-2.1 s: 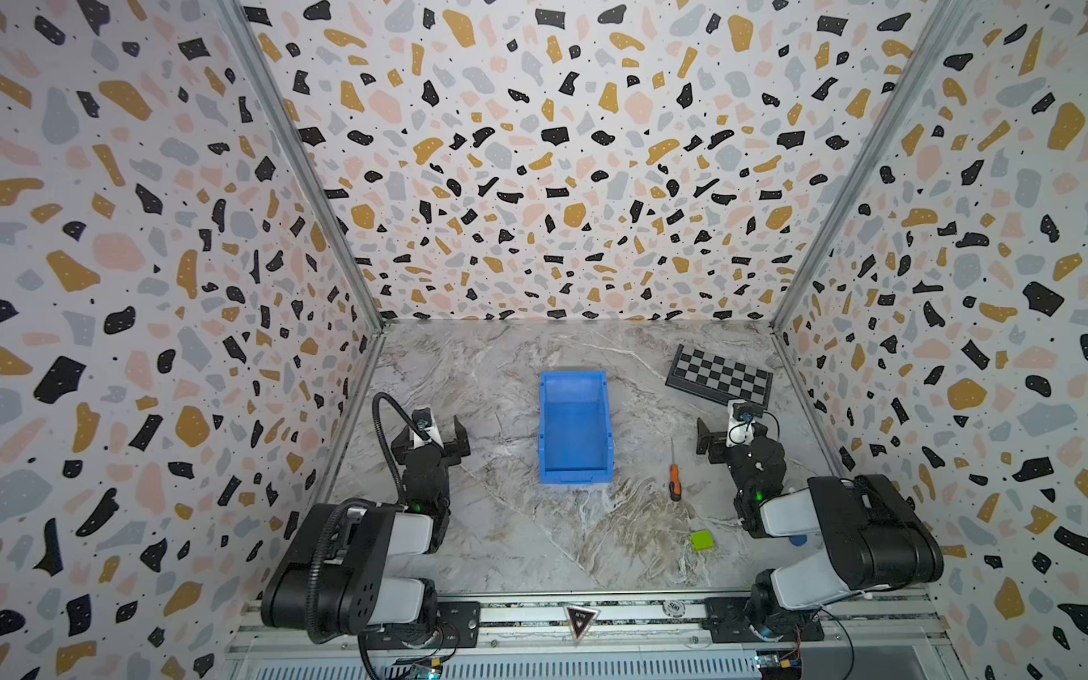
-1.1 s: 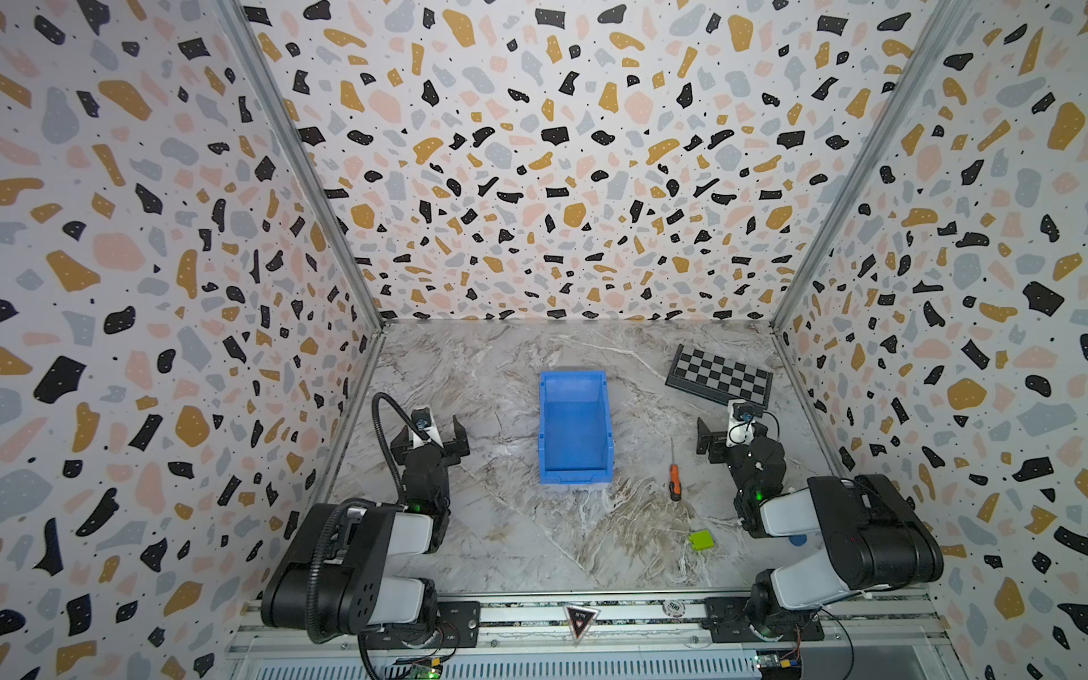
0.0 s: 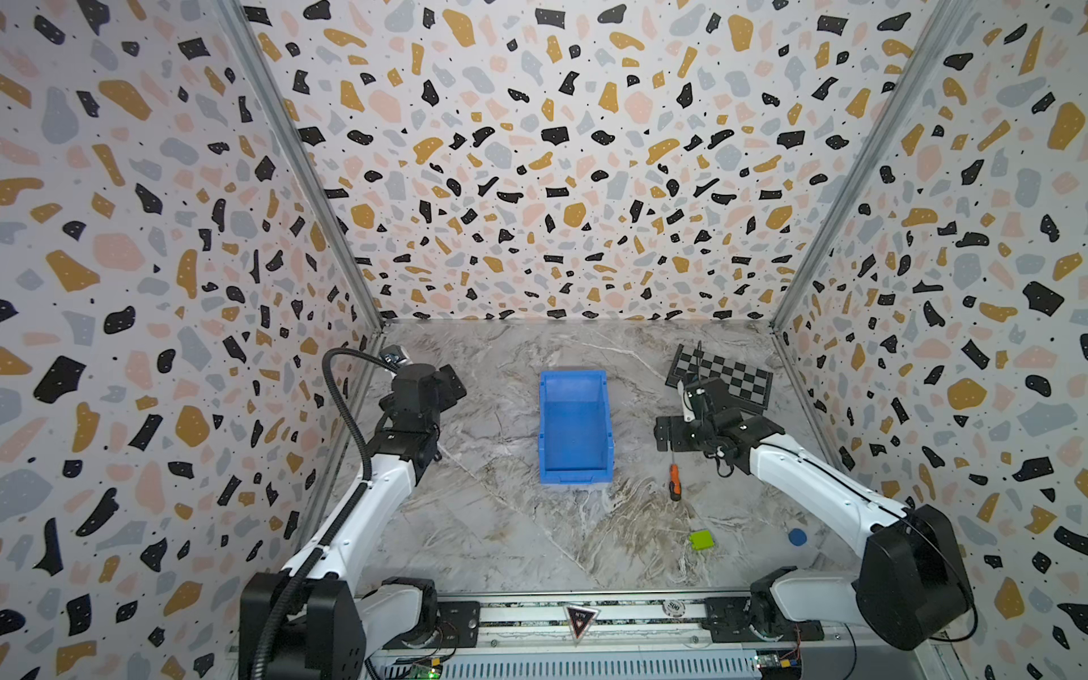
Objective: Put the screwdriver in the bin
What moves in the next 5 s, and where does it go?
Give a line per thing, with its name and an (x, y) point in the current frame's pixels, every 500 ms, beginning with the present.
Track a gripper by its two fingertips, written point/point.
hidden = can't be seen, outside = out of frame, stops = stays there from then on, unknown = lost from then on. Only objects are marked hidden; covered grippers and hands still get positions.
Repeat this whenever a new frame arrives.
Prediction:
orange and black screwdriver: (675, 474) (675, 474) hidden hidden hidden hidden (639, 382) hidden hidden hidden hidden
left gripper: (418, 369)/(451, 364) (427, 361)/(455, 355) (430, 359)/(456, 354) (436, 361)/(461, 356) (448, 367)/(471, 362) (462, 366)/(483, 362) (478, 367)/(498, 365) (487, 368)/(507, 368) stops
right gripper: (655, 427)/(682, 427) (657, 473)/(683, 473) (664, 484)/(680, 484) (663, 481)/(676, 481) (663, 475)/(675, 475) (652, 431)/(664, 431) (610, 410)/(622, 409) (568, 437)/(578, 433) (564, 442)/(574, 439) stops

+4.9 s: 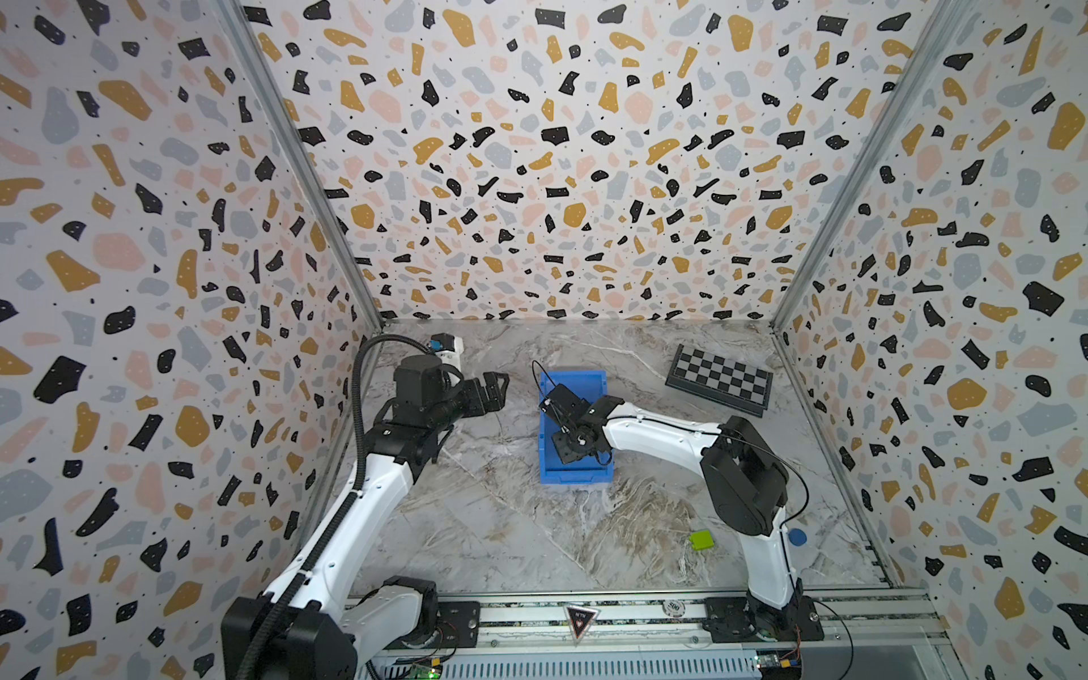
left gripper: (488, 372)/(508, 374) (488, 374)/(508, 375) (488, 374)/(508, 376) (487, 375)/(508, 377) (486, 376)/(506, 377) (486, 376)/(505, 377) (484, 376)/(505, 377) (484, 376)/(503, 376) (478, 371)/(496, 370) (447, 369)/(472, 364) (415, 387)/(450, 380)
right gripper: (559, 449)/(569, 444) (559, 450)/(569, 445) (559, 450)/(569, 445) (559, 450)/(570, 445) (559, 450)/(572, 445) (558, 450)/(575, 444) (552, 445)/(575, 437) (552, 422)/(575, 415) (617, 394)/(639, 391) (679, 382)/(706, 381) (703, 395)/(736, 395)

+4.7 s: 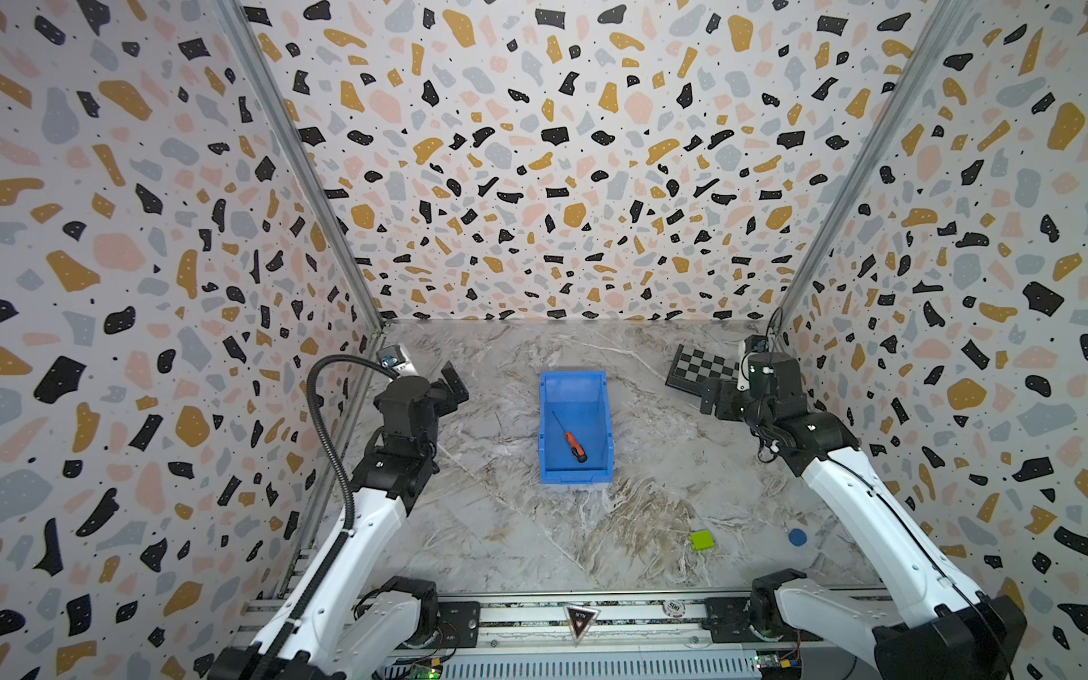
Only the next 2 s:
left gripper: (418, 371)/(451, 362) (412, 402)/(450, 396) (407, 425)/(450, 422) (412, 422)/(457, 418) (416, 422)/(462, 418)
right gripper: (702, 386)/(733, 386) (703, 404)/(739, 404) (702, 418)/(743, 418) stops

